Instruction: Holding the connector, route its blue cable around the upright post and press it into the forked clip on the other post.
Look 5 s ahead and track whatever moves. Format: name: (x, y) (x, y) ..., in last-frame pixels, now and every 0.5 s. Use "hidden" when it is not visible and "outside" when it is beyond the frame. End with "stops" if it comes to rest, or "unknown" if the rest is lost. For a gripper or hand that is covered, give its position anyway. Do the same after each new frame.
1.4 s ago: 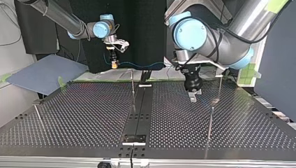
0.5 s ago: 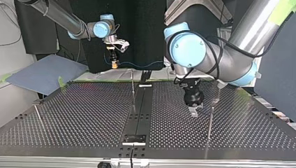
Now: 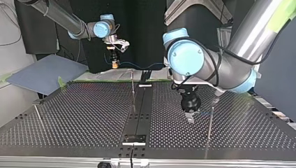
blue cable with connector: (166, 66) (165, 72) (164, 79) (164, 81) (163, 80) (162, 80) (162, 79) (162, 78) (163, 77) stops
robot's left gripper: (194, 117) (194, 128) (192, 134) (190, 125) (189, 117) (188, 109) (183, 101) (180, 94) (177, 86) (177, 83) (176, 80)

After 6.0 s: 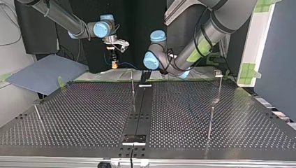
blue cable with connector: (166, 74) (166, 72) (167, 69) (168, 67) (169, 67) stops
robot's left gripper: (166, 75) (156, 77) (152, 70) (152, 71) (153, 71) (148, 71) (148, 67) (149, 66) (148, 67) stops
robot's right gripper: (116, 65) (117, 66) (119, 67) (122, 66) (122, 66) (122, 66) (120, 66) stops

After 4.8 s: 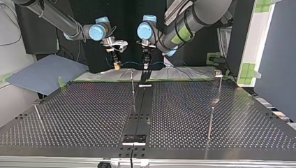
blue cable with connector: (170, 66) (170, 66) (169, 67) (166, 70) (163, 73) (162, 75) (161, 75) stops
robot's right gripper: (118, 66) (117, 66) (115, 67) (113, 68) (110, 69) (108, 70) (106, 71) (104, 72) (104, 72) stops

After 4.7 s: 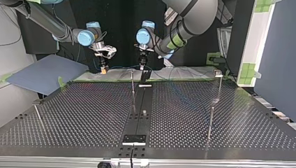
blue cable with connector: (160, 76) (160, 77) (159, 80) (158, 82) (158, 83) (157, 84) (157, 84) (157, 84) (157, 83) (158, 81) (158, 79)
robot's left gripper: (142, 69) (142, 71) (141, 75) (143, 74) (142, 79) (143, 81) (142, 79) (142, 76) (142, 77) (141, 74) (139, 69)
robot's right gripper: (105, 70) (105, 70) (104, 71) (104, 72) (102, 74) stops

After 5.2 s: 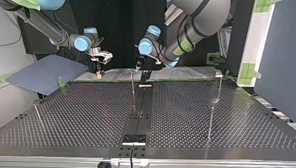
robot's left gripper: (137, 68) (135, 67) (135, 66) (135, 66) (137, 65) (142, 64) (145, 61) (150, 56) (156, 49) (162, 41) (165, 36)

